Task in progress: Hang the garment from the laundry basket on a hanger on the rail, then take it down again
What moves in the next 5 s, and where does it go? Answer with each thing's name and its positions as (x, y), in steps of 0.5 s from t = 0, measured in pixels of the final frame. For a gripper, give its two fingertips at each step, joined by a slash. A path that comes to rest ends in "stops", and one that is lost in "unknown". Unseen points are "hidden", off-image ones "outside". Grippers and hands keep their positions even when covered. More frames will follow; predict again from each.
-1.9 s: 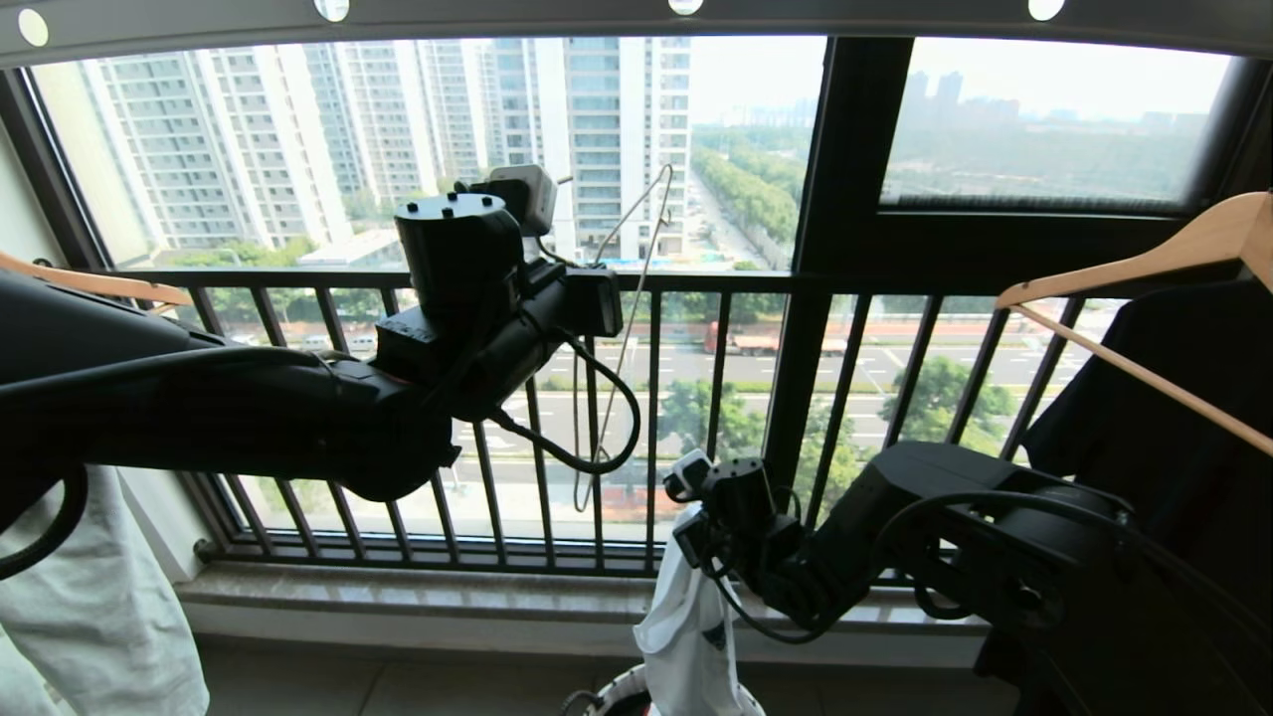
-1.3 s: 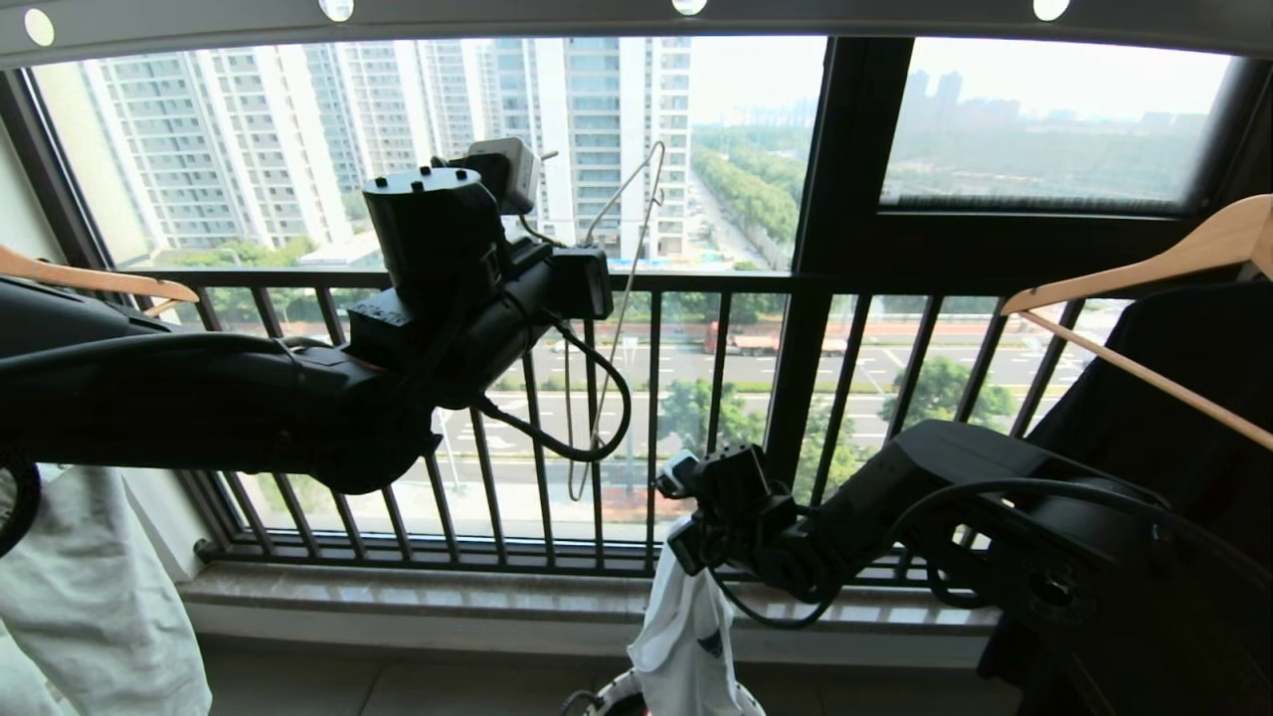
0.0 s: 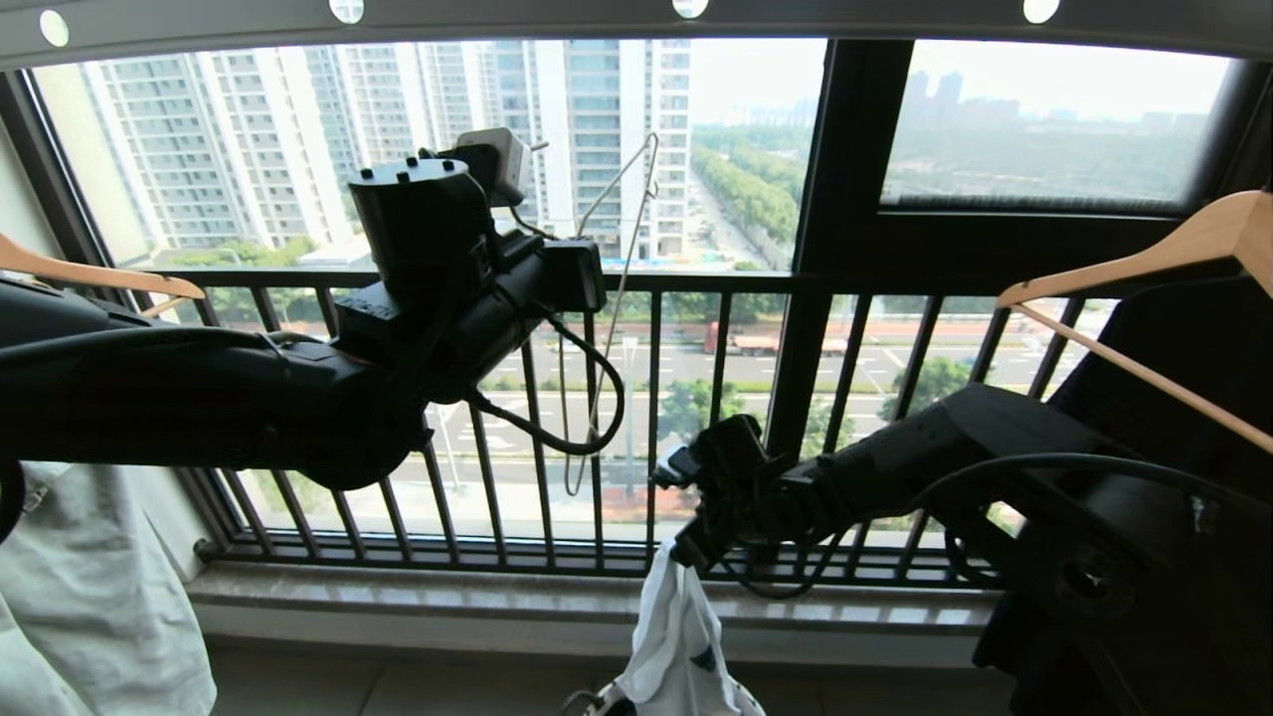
white garment with blue print: (676, 648) (679, 679) (666, 692) stops
white wire hanger: (597, 298) (593, 294) (593, 294) (593, 325) (574, 375) (478, 408) (302, 403) (126, 397) (38, 401) (57, 351) (85, 318)
robot's left gripper: (578, 235)/(584, 235) (575, 230)/(580, 229) (573, 230)/(579, 230) (581, 251)/(587, 251) (580, 300)/(585, 300) (471, 324)/(478, 324) (187, 368)/(196, 367) outside outside outside (46, 185)/(56, 184)
robot's right gripper: (673, 552)/(717, 508) (692, 562)/(735, 509) (702, 569)/(746, 514) (739, 562)/(762, 544) (773, 521)/(774, 520) (787, 525)/(788, 524) (784, 531)/(786, 530) (786, 538)/(788, 536) (787, 542)/(788, 541) stops

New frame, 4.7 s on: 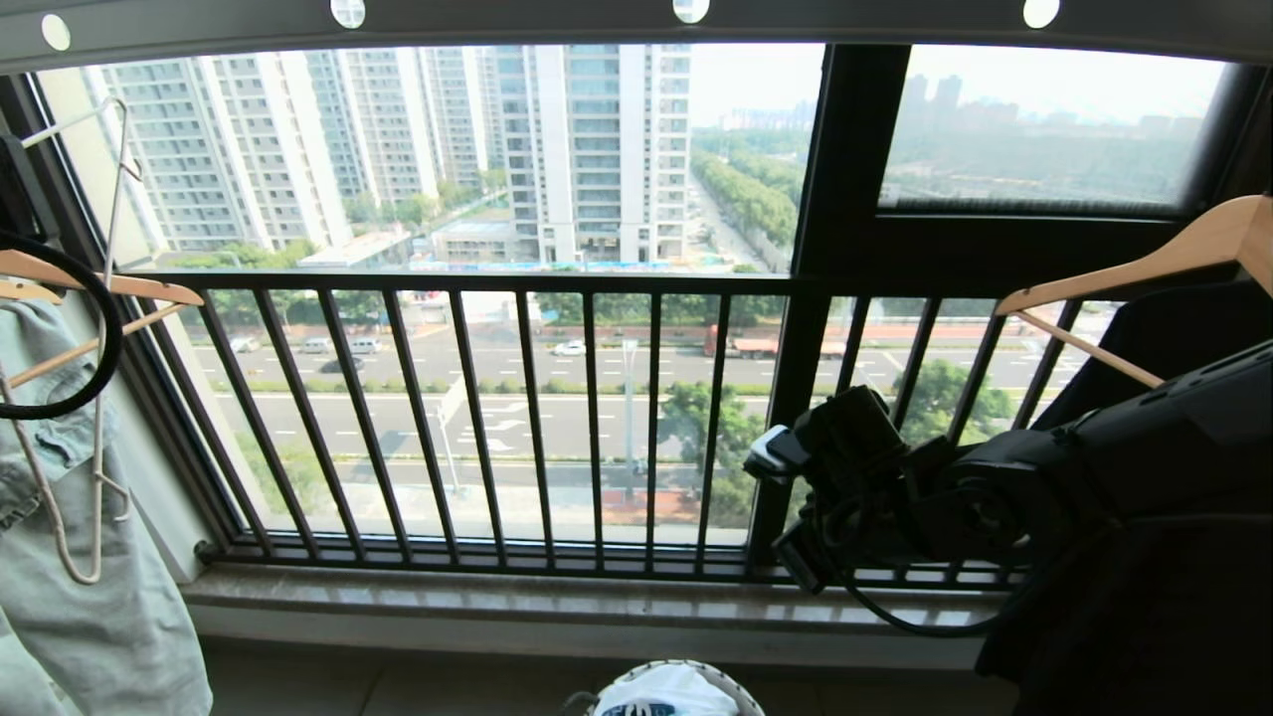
white wire hanger: (72, 322) (96, 314) (121, 306) (139, 290) (157, 276) (170, 270) (186, 268) (192, 271) (192, 275) (174, 280) (145, 285)
robot's left gripper: (12, 194)/(23, 193) (58, 188)/(68, 187) (99, 198)/(108, 197) (102, 183)/(111, 182) (127, 182)/(136, 182) (148, 174)/(156, 173) (167, 178)/(175, 178) (172, 183)/(180, 183) (179, 197)/(187, 196) (173, 201)/(192, 199) (122, 191)/(213, 183)

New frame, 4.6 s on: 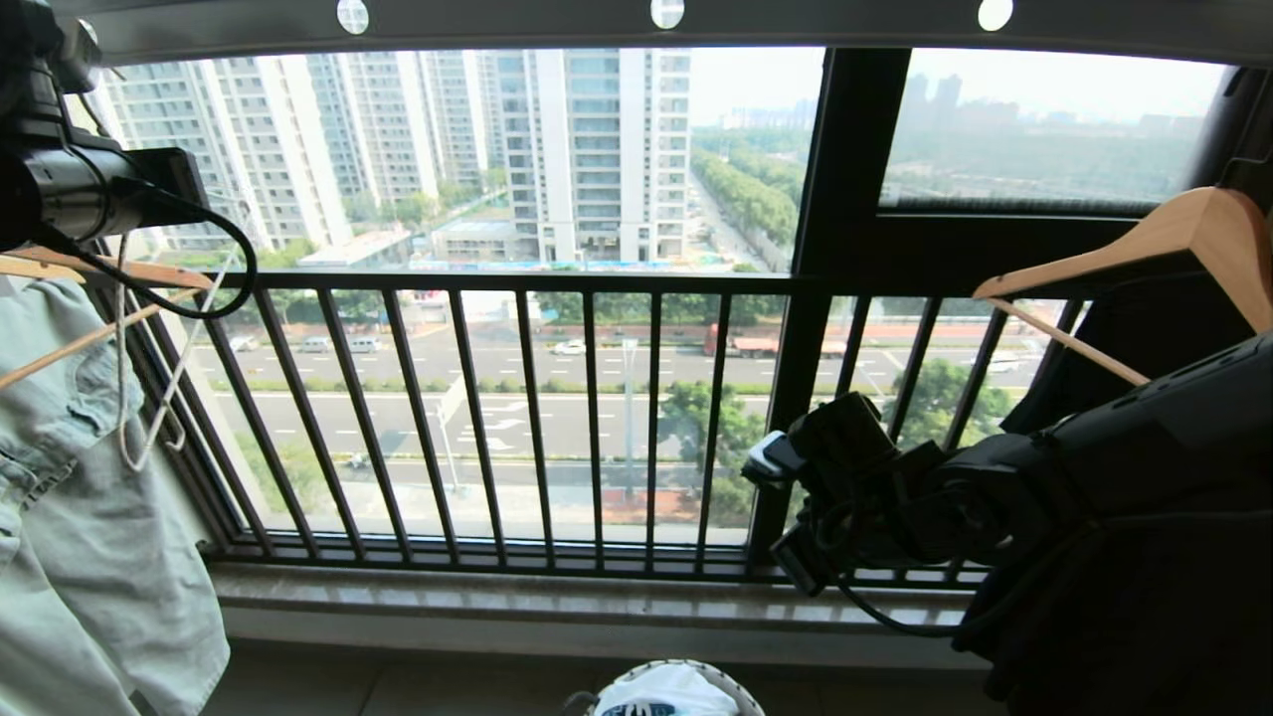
white wire hanger: (169, 280) (139, 286) (100, 295) (108, 296) (111, 288) (113, 281) (135, 274) (119, 283) (111, 290) stops
robot's left gripper: (162, 200)/(200, 196) (113, 197)/(214, 188) (56, 217)/(204, 210) outside/(34, 273) outside outside outside outside outside stops
robot's right gripper: (795, 546)/(796, 545) (797, 541)/(798, 540) (803, 535)/(804, 534) (813, 538)/(814, 537) (843, 520)/(844, 518) (1147, 530)/(1150, 529) outside outside outside outside outside

